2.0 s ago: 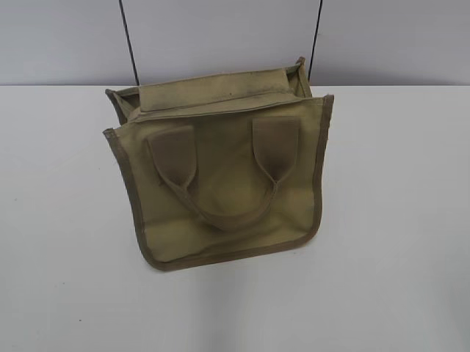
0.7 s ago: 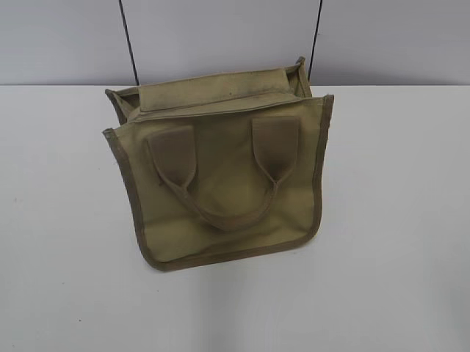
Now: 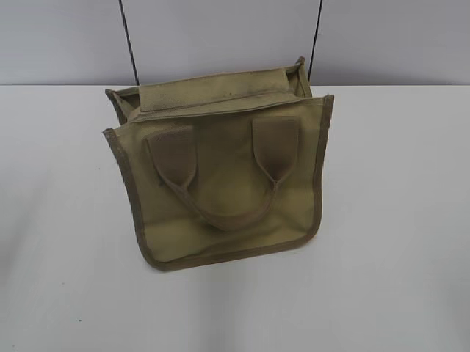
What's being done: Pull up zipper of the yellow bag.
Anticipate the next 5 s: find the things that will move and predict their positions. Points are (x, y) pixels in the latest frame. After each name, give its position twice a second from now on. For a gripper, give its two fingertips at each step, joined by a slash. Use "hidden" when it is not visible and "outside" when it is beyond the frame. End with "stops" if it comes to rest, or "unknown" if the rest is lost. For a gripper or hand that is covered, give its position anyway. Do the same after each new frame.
robot's left gripper: outside (27, 125)/(50, 134) (101, 155)/(115, 167) (135, 169)/(146, 181) (145, 172)/(155, 182) (155, 175)/(165, 184) (158, 170)/(158, 171) (123, 135)/(123, 135) (106, 130)/(107, 130) (107, 130)/(108, 130) (102, 120)/(103, 120)
robot's right gripper: outside outside outside outside outside outside outside outside outside outside (428, 75)/outside

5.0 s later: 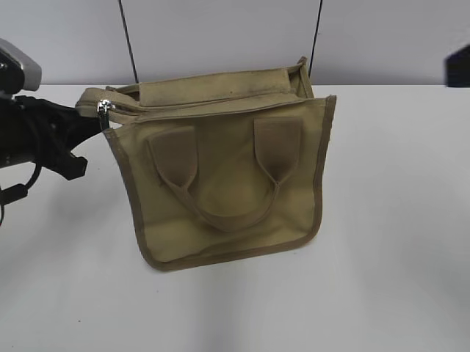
robot's left gripper: (103, 120)/(103, 120) (95, 115)/(96, 115) (86, 108)/(87, 109) (81, 98)/(82, 99) (82, 97)/(82, 97) (83, 94)/(84, 94) (87, 85)/(87, 85) (84, 84)/(84, 85) (83, 89)/(84, 89) (83, 92)/(83, 92) (76, 96)/(77, 97)
robot's right gripper: (452, 77)/outside (172, 70)/(224, 63) (57, 97)/(108, 95) (69, 121)/(105, 123) (82, 120)/(113, 126) (92, 129)/(123, 135) (100, 123)/(125, 129) (122, 106)/(123, 106) (123, 112)/(123, 112) (144, 97)/(144, 97) (188, 84)/(188, 84)

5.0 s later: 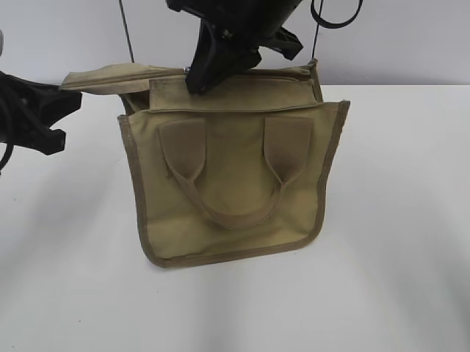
robot's left gripper: (76, 96)/(77, 97) (67, 104)/(68, 105) (73, 113)/(73, 113) (61, 106)/(86, 117) (48, 205)/(82, 211) (20, 198)/(57, 209) outside stops
robot's right gripper: (188, 84)/(188, 84) (252, 77)/(252, 77) (286, 75)/(286, 75) (266, 49)/(304, 57) outside outside outside stops

